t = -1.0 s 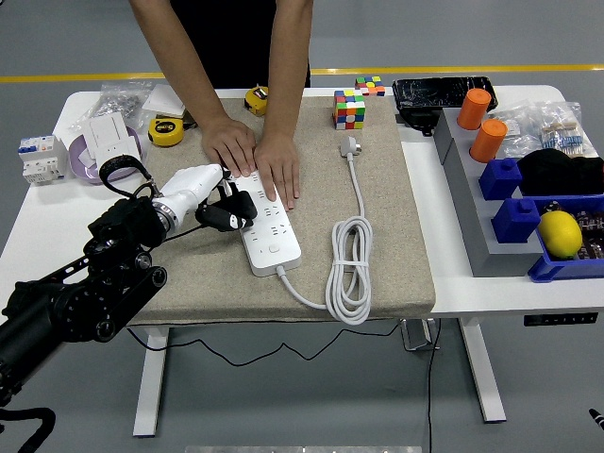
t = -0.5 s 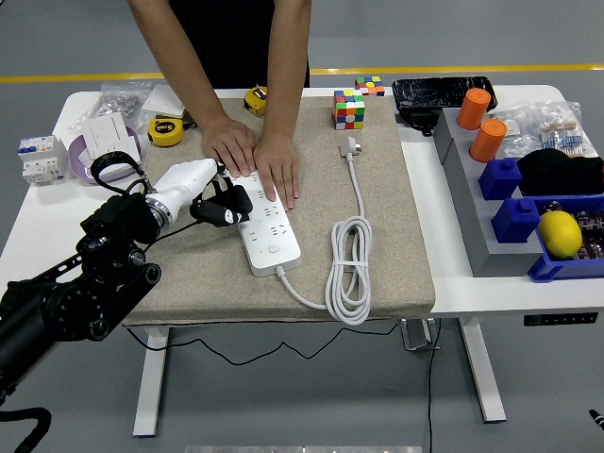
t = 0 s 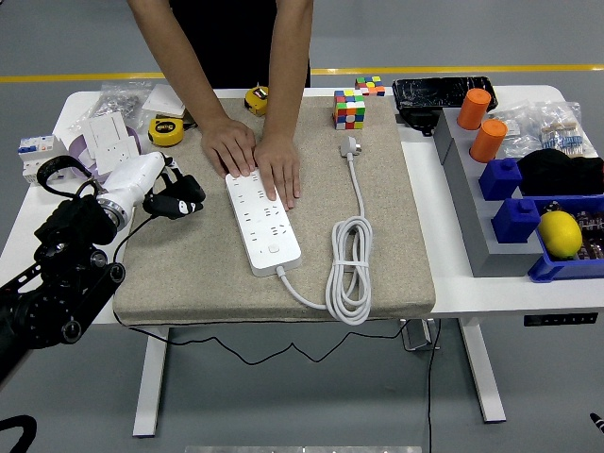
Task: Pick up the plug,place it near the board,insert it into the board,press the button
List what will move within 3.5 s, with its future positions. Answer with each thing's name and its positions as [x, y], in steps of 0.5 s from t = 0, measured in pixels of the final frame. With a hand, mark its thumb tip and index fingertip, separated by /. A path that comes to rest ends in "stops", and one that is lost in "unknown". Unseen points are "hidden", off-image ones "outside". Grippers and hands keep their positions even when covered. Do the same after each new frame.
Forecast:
black power adapter plug: [182, 193] [183, 211] [181, 218] stops
left robot hand: [201, 207]/[182, 180] [209, 208]/[187, 178] [157, 154]/[138, 123] outside outside outside outside outside
right robot hand: outside outside outside [577, 428]/[600, 449] [568, 435]/[592, 451] [564, 437]/[587, 451] stops
human hand on the left: [253, 145]/[253, 170] [253, 143]/[252, 167] [231, 98]/[227, 116] outside outside outside outside outside
human hand on the right: [258, 168]/[273, 199] [260, 137]/[282, 166] [264, 96]/[295, 123] outside outside outside outside outside

